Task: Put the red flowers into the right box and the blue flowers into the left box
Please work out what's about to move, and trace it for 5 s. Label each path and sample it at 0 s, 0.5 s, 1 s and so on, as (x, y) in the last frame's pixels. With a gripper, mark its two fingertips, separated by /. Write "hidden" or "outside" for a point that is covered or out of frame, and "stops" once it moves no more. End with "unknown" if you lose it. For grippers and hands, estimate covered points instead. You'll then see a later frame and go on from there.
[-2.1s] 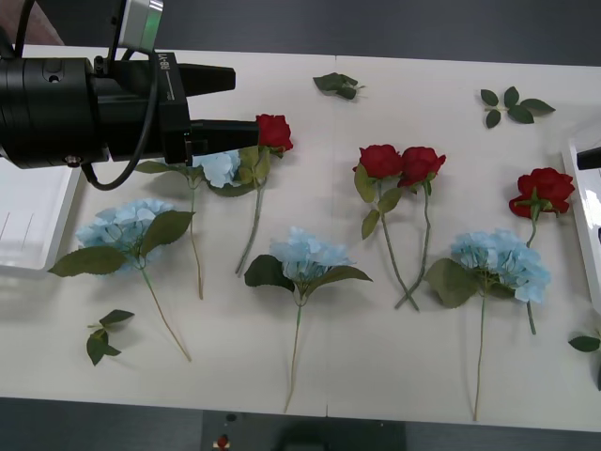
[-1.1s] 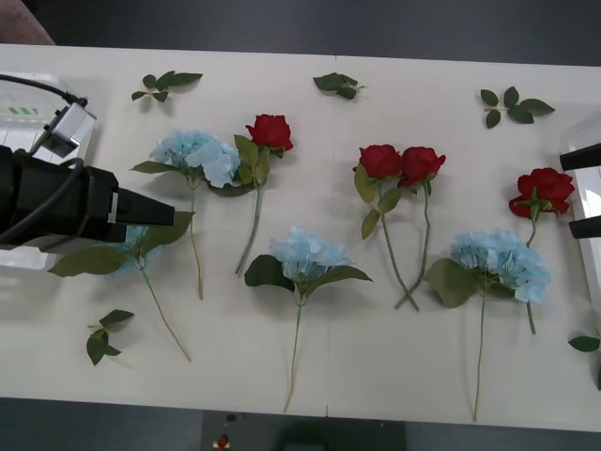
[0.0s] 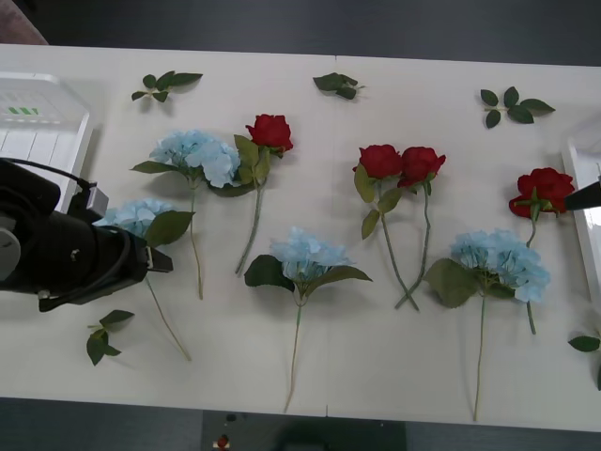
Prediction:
blue hydrangea: (131, 250) (131, 250) (131, 250) (132, 249) (141, 246) (104, 195) (40, 127) (26, 138) (11, 149) (5, 157) (9, 160)
red rose: (539, 210) (539, 210) (539, 210) (539, 210) (539, 210) (539, 210) (547, 199) (567, 170) (587, 141) (599, 123) hidden
left gripper: (150, 270)/(173, 265) (144, 269)/(170, 260) (143, 273)/(173, 266) (143, 269)/(174, 261) (150, 260)/(157, 258) (108, 214)/(115, 211) (47, 150)/(54, 148) outside outside outside (21, 136)/(55, 125)
right gripper: (565, 202)/(578, 200) (566, 201)/(582, 203) (539, 215)/(559, 216) (512, 214)/(542, 218) (510, 219)/(541, 224) (517, 224)/(538, 228) (523, 228)/(533, 230) outside outside outside outside

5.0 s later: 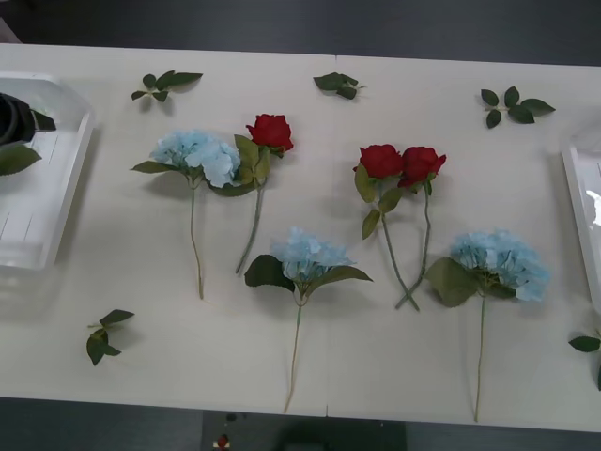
blue hydrangea: (196, 175) (196, 175) (196, 175) (196, 175) (196, 175) (194, 173) (177, 150) (99, 62) (13, 39) hidden hidden
left gripper: (21, 136)/(55, 125) (127, 150)/(158, 143) (165, 187)/(194, 182) (180, 187)/(211, 182) (186, 189)/(211, 186) (185, 190)/(200, 188) (168, 169)/(176, 168) (108, 96)/(116, 95) outside outside outside
right gripper: outside outside outside outside (588, 209)/(599, 214) (550, 237)/(567, 242) (497, 283)/(519, 287) (480, 313)/(505, 315) (470, 314)/(497, 317) (473, 321)/(496, 323) (487, 320)/(494, 322)

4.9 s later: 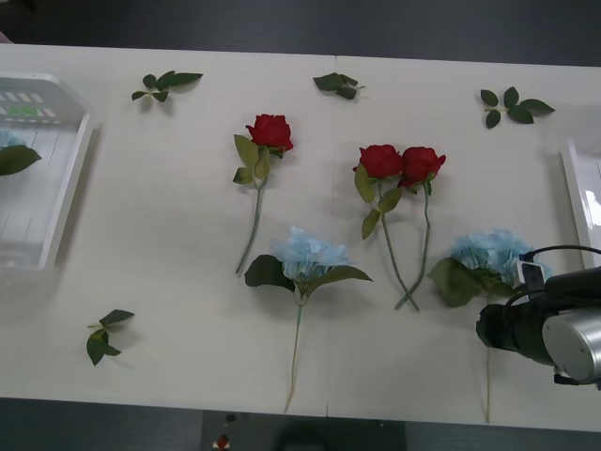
blue hydrangea: (490, 278) (502, 272) (517, 236) (485, 181) (454, 127) (435, 69) (418, 41) (377, 36) (368, 36) (368, 36) (304, 32)
left gripper: outside outside outside outside (86, 116)/(134, 85) (131, 123)/(170, 87) (188, 147)/(224, 116) (261, 170)/(299, 142) (314, 179)/(359, 160) (345, 171)/(363, 165) (296, 144)/(306, 140)
right gripper: (485, 322)/(492, 324) (496, 310)/(503, 312) (514, 280)/(521, 282) (476, 234)/(482, 237) (439, 189)/(442, 193) (413, 130)/(417, 135) (400, 72)/(403, 79) (359, 55)/(362, 62) (349, 52)/(352, 60) (349, 52)/(352, 59) (350, 47)/(350, 62)

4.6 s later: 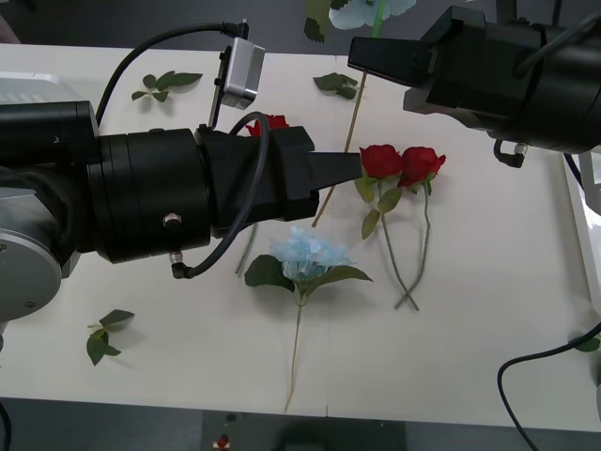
blue hydrangea: (368, 36) (288, 31) (208, 27) (54, 37) hidden hidden hidden hidden hidden hidden hidden
left gripper: (350, 169)/(362, 165) (283, 137)/(292, 133) (215, 105)/(223, 101) (65, 129)/(71, 124) outside outside outside outside (2, 194)/(24, 182) (66, 188)/(89, 177) (146, 181)/(171, 171)
right gripper: (349, 52)/(352, 59) (351, 45)/(350, 63) (352, 39)/(348, 66) (360, 49)/(359, 75) (395, 93)/(410, 111) (430, 143)/(466, 164) (427, 183)/(461, 194) (421, 200)/(451, 204) (408, 205)/(440, 208) (413, 207)/(438, 209) (422, 208)/(439, 210)

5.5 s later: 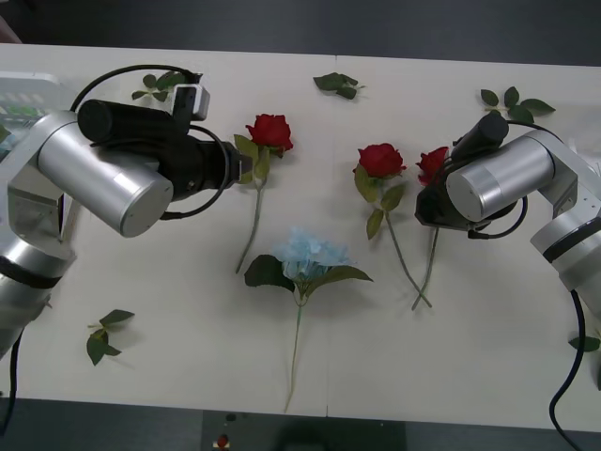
red rose: (438, 193) (460, 175) (542, 141) hidden hidden hidden hidden hidden hidden hidden hidden
red rose with leaves: (261, 164) (261, 164) (261, 164) (261, 164) (261, 164) (261, 164) (261, 164) (261, 164) (267, 154) (277, 137) (307, 114)
left gripper: (226, 175)/(252, 165) (246, 185)/(275, 180) (255, 173)/(290, 170) (253, 172)/(290, 174) (253, 176)/(292, 183) (252, 177)/(291, 184) (253, 179)/(285, 185) (256, 183)/(274, 187) (263, 177)/(274, 179) (272, 163)/(281, 165) (278, 155)/(285, 157)
right gripper: (432, 209)/(439, 210) (458, 191)/(466, 193) (539, 160)/(547, 162) outside outside outside outside outside outside outside (500, 138)/(540, 153)

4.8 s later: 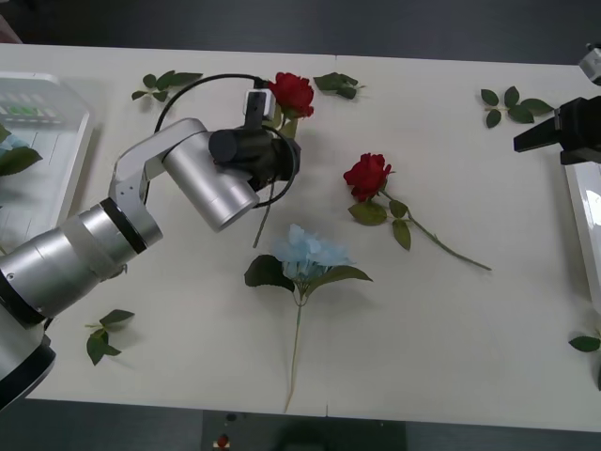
red rose with leaves: (283, 127) (344, 96) (406, 65) (424, 54) (432, 48) (437, 45) (441, 42) (444, 40) (505, 27) (550, 29) (570, 39)
left gripper: (278, 155)/(285, 157) outside outside outside outside outside outside outside (240, 51)/(276, 21) (222, 121)/(264, 107) (197, 215)/(248, 222)
right gripper: (515, 144)/(561, 158) (479, 129)/(510, 146) (444, 114)/(459, 135) (423, 98)/(431, 120) (405, 83)/(409, 105) (405, 80)/(407, 99) (409, 81)/(410, 95) (412, 82)/(414, 90) (481, 86)/(482, 93) outside outside

